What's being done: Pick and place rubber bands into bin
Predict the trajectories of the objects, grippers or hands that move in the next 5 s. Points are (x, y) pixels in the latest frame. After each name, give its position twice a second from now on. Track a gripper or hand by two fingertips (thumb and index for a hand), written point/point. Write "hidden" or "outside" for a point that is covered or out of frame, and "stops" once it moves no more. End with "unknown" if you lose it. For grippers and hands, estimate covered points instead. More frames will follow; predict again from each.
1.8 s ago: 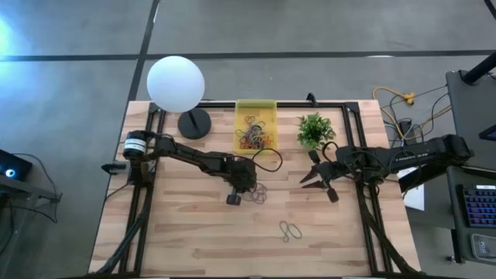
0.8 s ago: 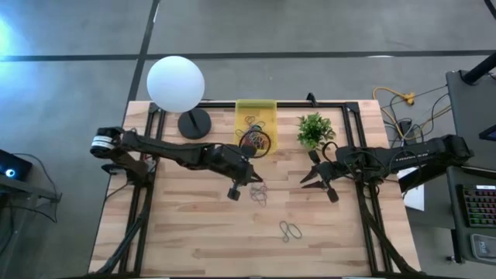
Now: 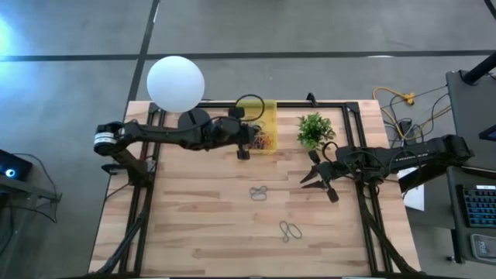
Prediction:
robot's left gripper: (258, 130)/(258, 130) (253, 120)/(253, 120) (254, 125)/(255, 128) (254, 145)/(254, 152) (255, 177)/(253, 183) (254, 182)/(252, 188) (242, 185)/(242, 192) (228, 180)/(228, 187) stops
robot's right gripper: (301, 187)/(300, 184) (301, 187)/(300, 184) (301, 187)/(300, 184) (301, 187)/(300, 184) (301, 187)/(300, 184) (298, 189)/(297, 186) (271, 198)/(270, 195) (260, 199)/(257, 192) (258, 198)/(255, 189) (261, 195)/(259, 190) (261, 193)/(261, 193)

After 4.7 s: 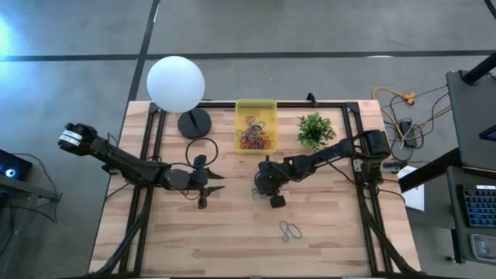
teal rubber band: (259, 193) (261, 180) (263, 168) (264, 153) (261, 133) (258, 130) stops
robot's right gripper: (261, 194)/(261, 192) (261, 191)/(261, 191) (260, 181)/(260, 181) (263, 148)/(263, 148) (262, 125)/(262, 125) (257, 122)/(257, 122) (256, 125)/(257, 121) (259, 136)/(258, 128) (272, 161)/(270, 154) (292, 186)/(289, 180) (298, 203)/(294, 197)

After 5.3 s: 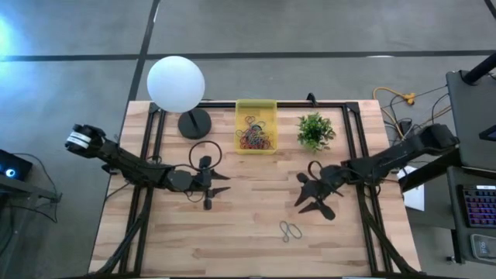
dark gray rubber band: (290, 231) (290, 231) (290, 231) (291, 231) (291, 230) (289, 222) (287, 213) (280, 190) (270, 156) (270, 132) (258, 130)
robot's right gripper: (298, 212)/(295, 207) (290, 226)/(287, 221) (287, 231)/(285, 227) (288, 227)/(286, 223) (289, 226)/(288, 223) (288, 223)/(288, 223) (286, 212)/(286, 212) (278, 189)/(278, 189) (270, 151)/(270, 151) (272, 126)/(272, 126) (260, 121)/(260, 121)

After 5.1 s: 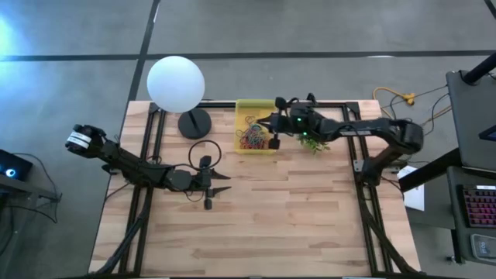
robot's left gripper: (231, 179)/(231, 186) (231, 179)/(231, 186) (233, 177)/(233, 184) (234, 152)/(236, 160) (234, 150)/(235, 157) (216, 146)/(217, 152) (213, 148)/(214, 154) (206, 154)/(206, 161) (200, 154)/(200, 161) (197, 153)/(197, 159) (198, 158)/(198, 164)
robot's right gripper: (257, 121)/(257, 121) (252, 125)/(252, 122) (266, 137)/(265, 129) (297, 144)/(296, 136) (309, 154)/(308, 147) (309, 159)/(308, 152) (305, 168)/(305, 161) stops

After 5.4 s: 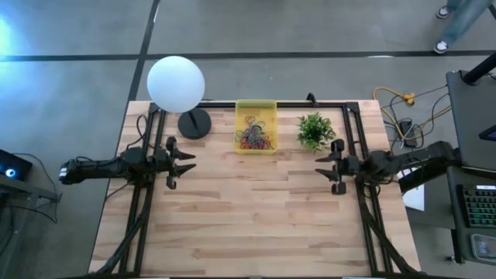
passerby's hand: outside outside (438, 5)/(441, 9) (380, 16)/(382, 20) (305, 12)/(308, 19) (261, 24)/(267, 32) (209, 50)/(213, 57) (127, 69)/(131, 75) (69, 118)/(73, 125) outside outside
robot's right gripper: (313, 168)/(313, 162) (320, 159)/(322, 152) (316, 174)/(315, 168) (317, 178)/(316, 172) (315, 176)/(314, 169) (313, 171)/(313, 165) stops

